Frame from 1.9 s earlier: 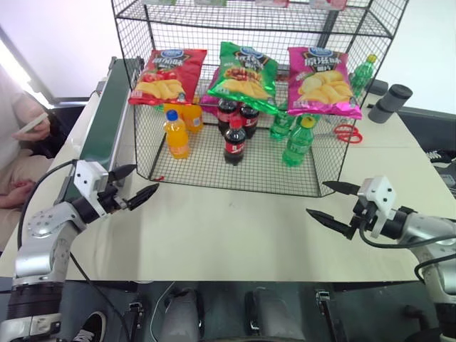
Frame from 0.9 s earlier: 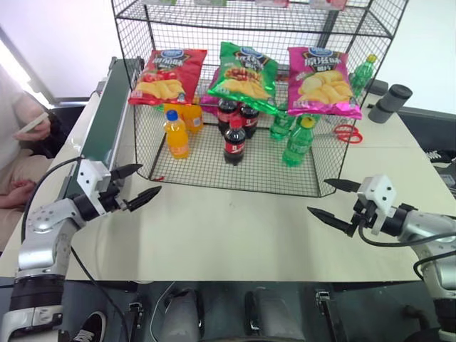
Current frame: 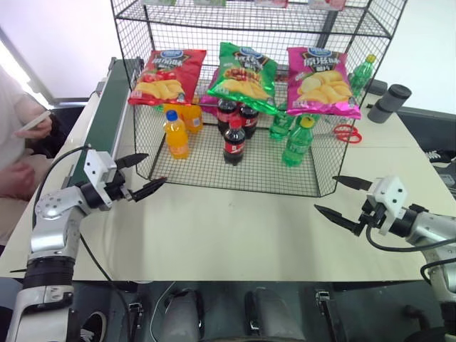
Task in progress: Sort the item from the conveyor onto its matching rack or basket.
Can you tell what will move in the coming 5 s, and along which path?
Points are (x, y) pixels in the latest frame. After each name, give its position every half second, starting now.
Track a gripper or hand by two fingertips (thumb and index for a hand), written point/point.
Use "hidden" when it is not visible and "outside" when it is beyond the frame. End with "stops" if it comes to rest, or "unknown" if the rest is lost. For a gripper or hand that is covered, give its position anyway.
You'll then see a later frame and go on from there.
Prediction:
green chip bag: (244, 77) (244, 77) (247, 77) (161, 64) (54, 72) (86, 54) (106, 35) (116, 56) (117, 65) (116, 69) (113, 76)
left gripper: (149, 155)/(167, 178) (153, 156)/(172, 178) (164, 157)/(182, 181) (167, 158)/(184, 182) (171, 159)/(186, 183) (170, 157)/(186, 182) (166, 161)/(182, 185) (165, 162)/(181, 187) (163, 164)/(180, 188) (161, 166)/(178, 189) (160, 169)/(178, 192)
right gripper: (332, 177)/(313, 205) (336, 173)/(317, 200) (333, 170)/(313, 198) (330, 170)/(311, 197) (334, 164)/(314, 193) (337, 150)/(314, 180) (327, 151)/(306, 181) (323, 153)/(304, 183) (319, 154)/(301, 184) (314, 155)/(297, 186) (310, 158)/(292, 188)
hand on the left: (46, 117)/(14, 133) (51, 121)/(32, 134) outside (54, 124)/(27, 141) (50, 125)/(21, 142) (48, 125)/(20, 142) (51, 129)/(23, 141) (50, 130)/(22, 143) (49, 131)/(21, 144) (47, 132)/(19, 144) (49, 129)/(27, 144)
hand on the right: (28, 166)/(34, 175) (124, 87)/(130, 66) (214, 66)/(225, 51) (142, 61)/(155, 35) (41, 42)/(50, 30) (92, 38)/(97, 49) (113, 42)/(121, 46) (127, 59)/(134, 64) (129, 67)/(136, 74) (127, 72)/(136, 81) (114, 91)/(120, 83)

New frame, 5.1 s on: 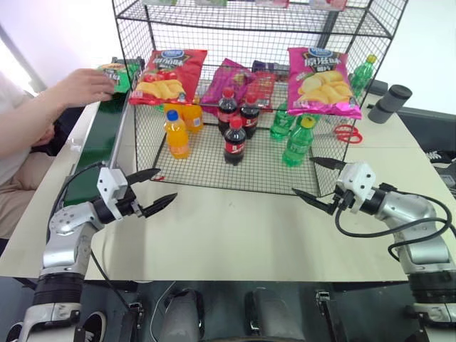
green chip bag: (112, 77) (106, 87) (104, 96) (95, 108) (90, 120) (86, 133) (81, 148) (77, 162) (75, 166) (74, 171) (68, 145)
left gripper: (160, 170)/(177, 193) (157, 170)/(175, 193) (136, 176)/(160, 201) (90, 182)/(115, 208) (45, 190)/(71, 217) (44, 183)/(70, 211) (45, 182)/(71, 210) (50, 180)/(74, 207) (54, 181)/(70, 200) (59, 181)/(66, 193) (48, 181)/(51, 185)
right gripper: (309, 158)/(291, 189) (305, 158)/(288, 188) (254, 160)/(241, 191) (237, 178)/(231, 210) (226, 192)/(225, 227) (224, 173)/(220, 207) (227, 167)/(221, 201) (229, 165)/(222, 199) stops
hand on the left: (49, 128)/(28, 144) (43, 120)/(12, 135) (46, 118)/(14, 133) (42, 119)/(10, 134) (41, 118)/(9, 134) (40, 118)/(7, 135) (39, 118)/(7, 135) (41, 117)/(9, 134) stops
hand on the right: (111, 96)/(116, 83) (21, 175)/(36, 184) (39, 170)/(43, 185) (34, 178)/(36, 189) (28, 186)/(33, 192) (27, 187)/(32, 192) (26, 187)/(31, 192) (23, 187)/(28, 192) (24, 188)/(29, 193) (24, 189)/(30, 195) outside

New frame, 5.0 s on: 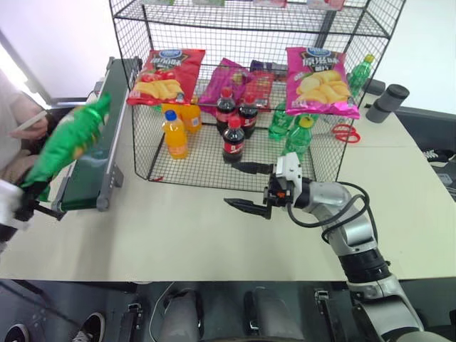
green chip bag: (68, 145) (146, 191) (191, 150) (205, 166) (214, 180) (215, 181) (218, 178) (230, 159) (240, 105) (249, 77) (263, 70)
left gripper: (48, 181)/(51, 185) (141, 202)/(135, 198) (173, 165)/(167, 162) (188, 176)/(182, 174) (199, 187)/(194, 184) (201, 187)/(195, 184) (196, 188)/(187, 176) (178, 179)/(165, 165) (184, 167)/(163, 148) (194, 161)/(167, 143) (198, 155)/(168, 138)
right gripper: (231, 165)/(224, 199) (257, 183)/(256, 213) (265, 177)/(264, 202) (260, 184)/(258, 204) (253, 194)/(250, 212) (248, 202)/(244, 207) (247, 199)/(243, 202) (270, 170)/(267, 174) (282, 101)/(280, 106) (282, 77)/(280, 82) (287, 76)/(285, 80)
hand on the left: (42, 116)/(11, 133) (53, 114)/(22, 130) (44, 117)/(13, 133) stops

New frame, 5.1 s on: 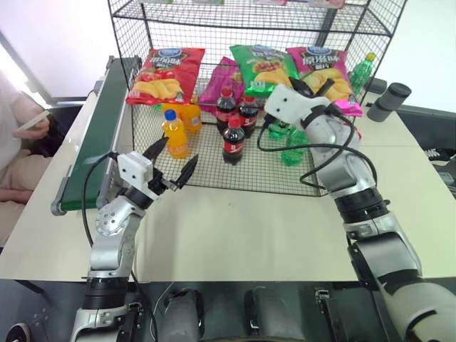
green chip bag: (265, 70) (250, 71) (235, 71) (232, 75) (234, 66) (233, 72) (233, 72) (231, 76) (231, 76) (232, 73) (232, 71)
left gripper: (198, 154)/(168, 138) (203, 151)/(173, 131) (209, 153)/(180, 133) (211, 154)/(182, 135) (214, 158)/(185, 139) (215, 159)/(186, 139) (216, 159)/(188, 139) stops
right gripper: (289, 77)/(286, 81) (287, 66)/(277, 76) (267, 58)/(257, 77) (264, 63)/(252, 81) (258, 70)/(246, 86) (246, 83)/(243, 92) (245, 81)/(242, 96) (247, 70)/(229, 107) (242, 85)/(229, 109) (239, 94)/(233, 106) (240, 89)/(234, 105)
hand on the left: (44, 116)/(13, 133) (43, 117)/(11, 134) (37, 120)/(5, 138) stops

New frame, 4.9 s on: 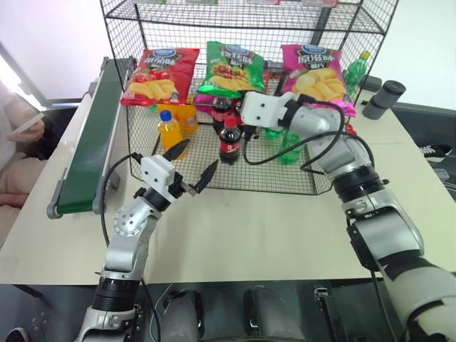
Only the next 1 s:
left gripper: (219, 160)/(190, 139) (220, 160)/(192, 139) (189, 174)/(163, 152)
right gripper: (239, 91)/(234, 105) (246, 72)/(234, 105) (298, 125)/(275, 157)
hand on the left: (39, 119)/(7, 138) (38, 119)/(6, 138) (47, 116)/(16, 133)

